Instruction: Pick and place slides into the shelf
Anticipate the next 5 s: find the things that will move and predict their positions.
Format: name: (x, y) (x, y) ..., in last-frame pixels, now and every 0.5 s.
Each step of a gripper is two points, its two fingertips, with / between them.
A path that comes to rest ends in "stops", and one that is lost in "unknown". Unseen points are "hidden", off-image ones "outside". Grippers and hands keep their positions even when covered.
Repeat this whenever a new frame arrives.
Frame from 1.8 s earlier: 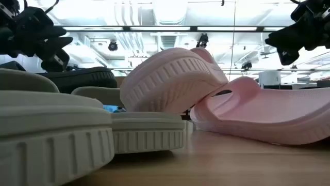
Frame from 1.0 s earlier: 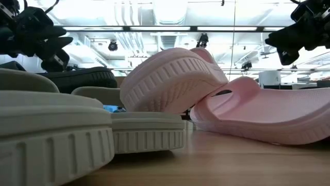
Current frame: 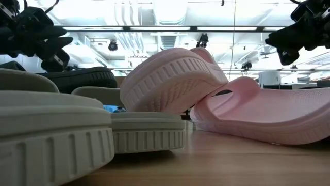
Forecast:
robot's left gripper: (69, 47)/(65, 42) (69, 47)/(65, 42) (69, 47)/(65, 42) (69, 47)/(65, 42) (69, 47)/(65, 42) (74, 29)/(70, 26) outside outside outside outside outside
robot's right gripper: (268, 38)/(265, 42) (268, 38)/(265, 42) (268, 38)/(265, 42) (268, 38)/(265, 42) (267, 39)/(264, 42) (265, 33)/(263, 36) (257, 29)/(257, 33) (238, 22)/(238, 26) (219, 13)/(220, 18) (204, 8)/(204, 12) (193, 8)/(194, 14)

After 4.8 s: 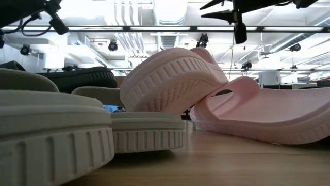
black slide sandal: (60, 82) (60, 82) (60, 82) (60, 82) (60, 82) (60, 82) (63, 82) (70, 83) (86, 85) (91, 87) (91, 87)
robot's left gripper: outside outside (87, 26)/(86, 21) (45, 24)/(40, 16) (49, 17)/(51, 9) outside outside outside outside outside outside
robot's right gripper: (198, 11)/(199, 16) (184, 5)/(186, 13) (192, 13)/(198, 21) (184, 29)/(190, 37) (170, 35)/(176, 44) (159, 35)/(166, 45) (128, 30)/(134, 42) (124, 49)/(131, 60) (126, 55)/(134, 66) (104, 4)/(108, 20) (99, 49)/(106, 65)

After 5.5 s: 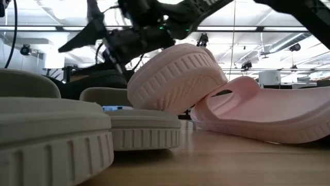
black slide sandal: (88, 88) (87, 88) (87, 88) (87, 88) (89, 88) (90, 88) (97, 88) (97, 88) (97, 88) (98, 90) (122, 84)
robot's left gripper: outside outside outside outside outside (7, 108)/(9, 104) (26, 85)/(26, 79) (22, 80)/(22, 74) (33, 81)/(33, 75) (34, 78)/(34, 72) (39, 25)/(35, 16)
robot's right gripper: (58, 53)/(68, 74) (46, 48)/(59, 67) (57, 54)/(72, 72) (59, 62)/(73, 79) (57, 64)/(72, 81) (56, 63)/(71, 80) (55, 58)/(70, 77) (54, 55)/(69, 75) (55, 58)/(71, 78) (64, 75)/(74, 87) (111, 68)/(111, 68)

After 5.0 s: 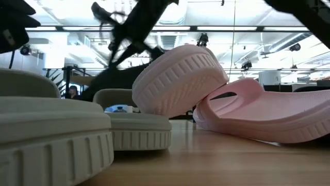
black slide sandal: (122, 84) (129, 93) (136, 103) (137, 104) (137, 104) (137, 104) (137, 104) (138, 103) (138, 103) (138, 103) (133, 108)
robot's left gripper: (39, 25)/(35, 16) (39, 37)/(36, 30) (20, 46)/(15, 38) (21, 43)/(16, 36) (28, 29)/(25, 20) (73, 22)/(74, 14) stops
robot's right gripper: (111, 68)/(111, 68) (142, 79)/(142, 79) (120, 90)/(128, 97) (144, 70)/(155, 74) (162, 79)/(164, 80) (168, 80)/(168, 81) (154, 101)/(155, 102) (130, 109)/(131, 109) (130, 95)/(132, 95) (152, 120)/(153, 120) (123, 112)/(125, 112)

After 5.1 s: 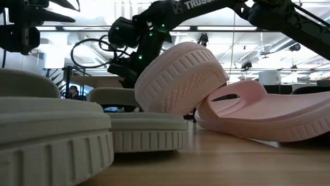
black slide sandal: (313, 113) (313, 113) (313, 113) (313, 113) (313, 113) (312, 112) (310, 111) (309, 110) stops
robot's left gripper: (74, 21)/(75, 12) (74, 17)/(75, 8) (73, 18)/(73, 10) (71, 18)/(69, 11) (66, 28)/(64, 22) (65, 27)/(63, 21) (65, 27)/(63, 21) (66, 27)/(64, 21) (69, 27)/(68, 21) (70, 27)/(69, 21) (70, 29)/(69, 23)
robot's right gripper: (127, 111)/(129, 111) (157, 93)/(157, 94) (175, 50)/(175, 51) (251, 47)/(250, 48) outside outside/(319, 89) (312, 83)/(301, 76) (299, 92)/(286, 80) (288, 94)/(280, 85) (287, 79)/(287, 79) outside

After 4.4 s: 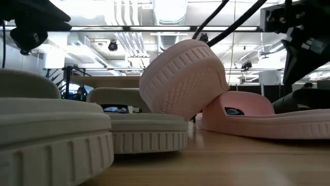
black slide sandal: (307, 110) (307, 110) (307, 110) (307, 109) (293, 91) (233, 25) (198, 45) (157, 85) (147, 106) (148, 110) (148, 110)
robot's left gripper: (70, 27)/(69, 21) (70, 28)/(69, 22) (69, 37)/(68, 32) (68, 36)/(67, 31) (68, 34)/(67, 28) (69, 31)/(68, 24) (68, 27)/(68, 19) (68, 29)/(68, 22) (65, 29)/(65, 22) stops
robot's right gripper: (285, 84)/(285, 84) outside outside/(322, 82) (313, 107)/(297, 97) (314, 89)/(314, 89) (226, 32)/(226, 32) (183, 78)/(183, 78) (149, 88)/(149, 88) (140, 97)/(142, 92) (169, 87)/(170, 85) (172, 111)/(172, 111)

